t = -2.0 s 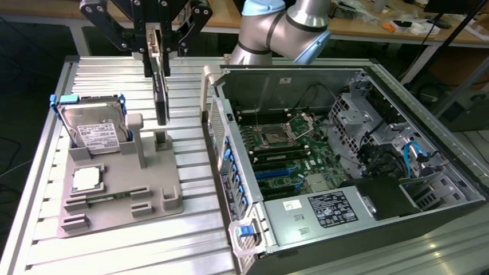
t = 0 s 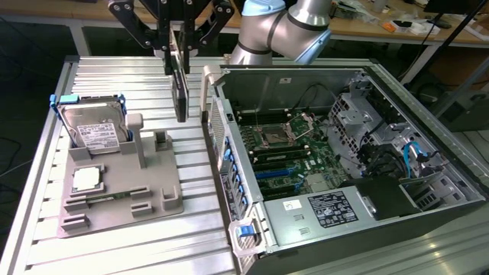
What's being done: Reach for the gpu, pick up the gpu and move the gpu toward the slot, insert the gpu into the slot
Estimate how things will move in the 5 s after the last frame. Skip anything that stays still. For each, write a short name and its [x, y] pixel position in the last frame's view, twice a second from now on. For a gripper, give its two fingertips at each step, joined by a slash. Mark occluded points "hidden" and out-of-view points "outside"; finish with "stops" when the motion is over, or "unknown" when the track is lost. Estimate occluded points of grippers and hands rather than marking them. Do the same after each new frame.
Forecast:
graphics card: [179, 76] [188, 75] [200, 75] [213, 76] [225, 75] [236, 75] [248, 75] [257, 75] [267, 75] [277, 75] [288, 74]
gripper: [183, 69]/[170, 70] [193, 69]/[180, 70] [206, 69]/[194, 69] [220, 69]/[208, 70] [233, 69]/[222, 70] [244, 69]/[234, 70] [254, 70]/[244, 70] [264, 70]/[254, 70] [274, 70]/[264, 70] [284, 70]/[275, 70] [296, 70]/[287, 70]

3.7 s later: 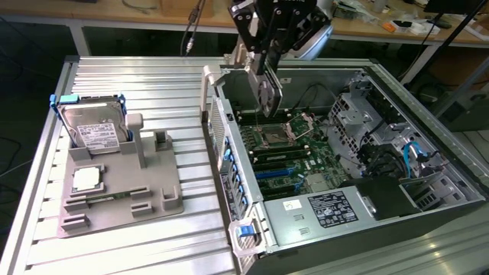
graphics card: [261, 75] [271, 75] [281, 75] [292, 74] [300, 74] [308, 74] [317, 73] [318, 73] stops
gripper: [268, 70]/[258, 70] [278, 70]/[268, 70] [289, 70]/[279, 70] [301, 70]/[291, 70] [310, 70]/[301, 70] [320, 70]/[311, 70] [328, 70]/[320, 70] [332, 70]/[324, 70] stops

